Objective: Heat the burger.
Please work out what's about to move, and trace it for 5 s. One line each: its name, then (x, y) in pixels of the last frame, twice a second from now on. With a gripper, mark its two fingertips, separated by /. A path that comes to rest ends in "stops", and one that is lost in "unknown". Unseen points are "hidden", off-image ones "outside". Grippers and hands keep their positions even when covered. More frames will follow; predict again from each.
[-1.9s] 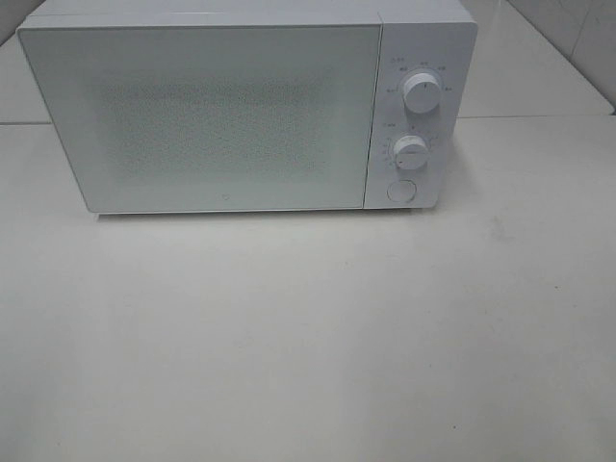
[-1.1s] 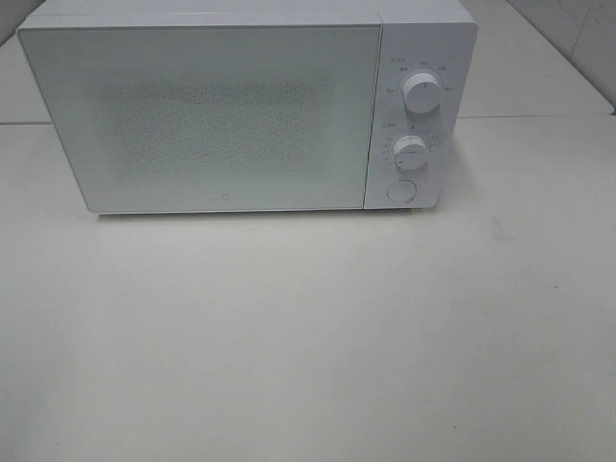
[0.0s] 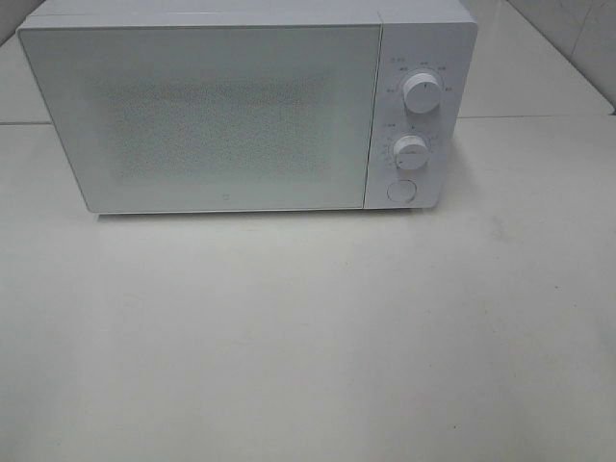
black robot gripper: outside outside outside outside (448, 214)/(453, 210) (446, 217)/(452, 213) (457, 243)/(461, 238) (447, 243)/(449, 238) (428, 223)/(429, 218) (414, 206)/(415, 202) (405, 197)/(406, 192)

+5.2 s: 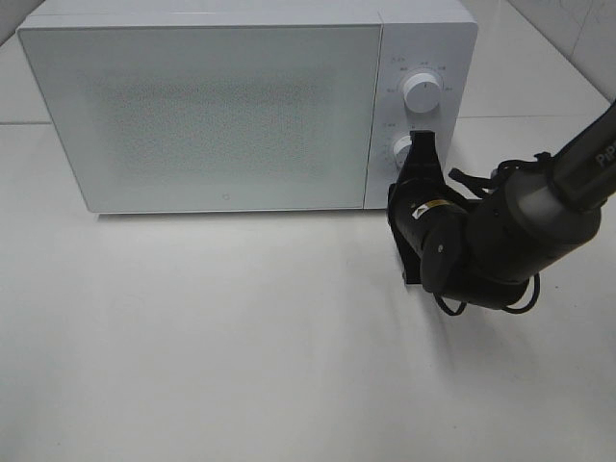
white microwave door: (208, 118) (208, 118) (208, 118) (197, 135) (168, 178) (114, 216) (76, 233) (71, 235) stops
black robot gripper: (402, 194)/(403, 190) (402, 194)/(403, 189) (402, 194)/(402, 189) (400, 193)/(401, 189) (399, 193)/(400, 189) (396, 193)/(397, 189) (387, 200)/(388, 195) (372, 232)/(374, 226) (356, 286)/(360, 281) (378, 296)/(381, 288) (413, 284)/(415, 269)

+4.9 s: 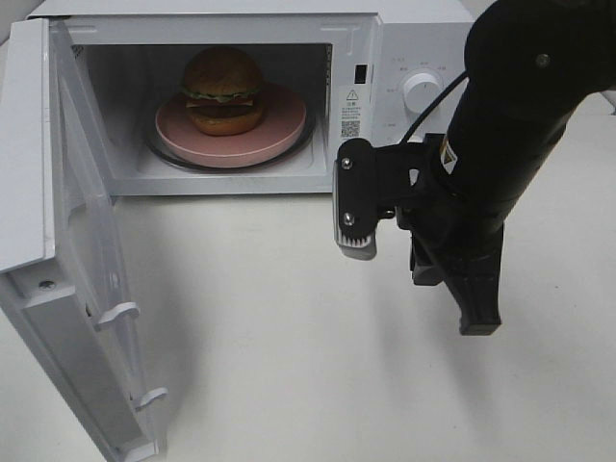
black robot gripper: (416, 281)/(416, 268) (399, 295)/(410, 273) (358, 245)/(370, 225) (311, 218)/(320, 199) (270, 211)/(275, 192) (243, 205)/(242, 188) (229, 203)/(227, 187) (236, 199)/(235, 184) (237, 184)/(237, 169) (239, 175)/(238, 159) (240, 175)/(239, 158)

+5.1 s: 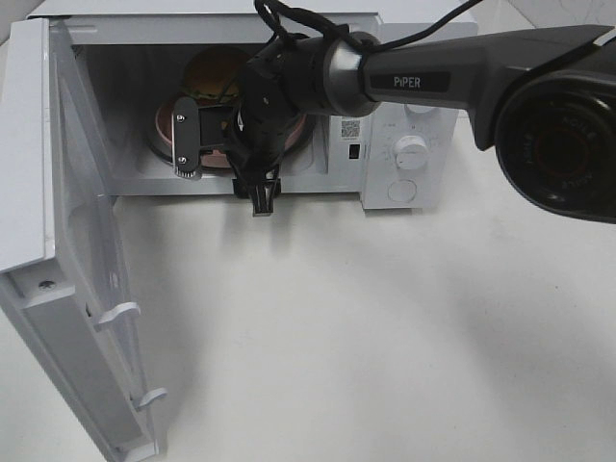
pink plate: (231, 124) (224, 130) (217, 137) (217, 149) (230, 170) (246, 188) (271, 198) (302, 203) (352, 214) (432, 226) (519, 239)
burger: (223, 91) (216, 97) (209, 103) (209, 115) (221, 134) (236, 147) (254, 151) (282, 150) (329, 157) (407, 164) (493, 171)
black robot gripper: (240, 175)/(239, 159) (236, 177)/(235, 164) (232, 178)/(231, 168) (237, 189)/(237, 182) (258, 214)/(258, 206) (284, 236)/(283, 227) (315, 252)/(313, 241) (347, 264)/(345, 251) (398, 294)/(393, 278) (477, 318)/(470, 298) (564, 341)/(555, 317)

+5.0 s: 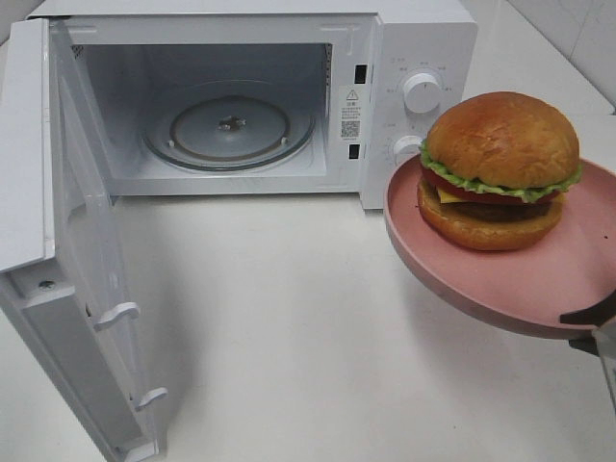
pink plate: (525, 240) (574, 254) hidden hidden hidden hidden hidden hidden (614, 334) (614, 342) (614, 343)
burger: (499, 171) (541, 183) hidden hidden hidden hidden hidden hidden hidden hidden hidden
black robot gripper: (570, 343)/(561, 319) (614, 358)/(605, 332) outside outside outside outside outside outside (595, 381)/(596, 367) (582, 379)/(588, 364) (540, 376)/(512, 322)

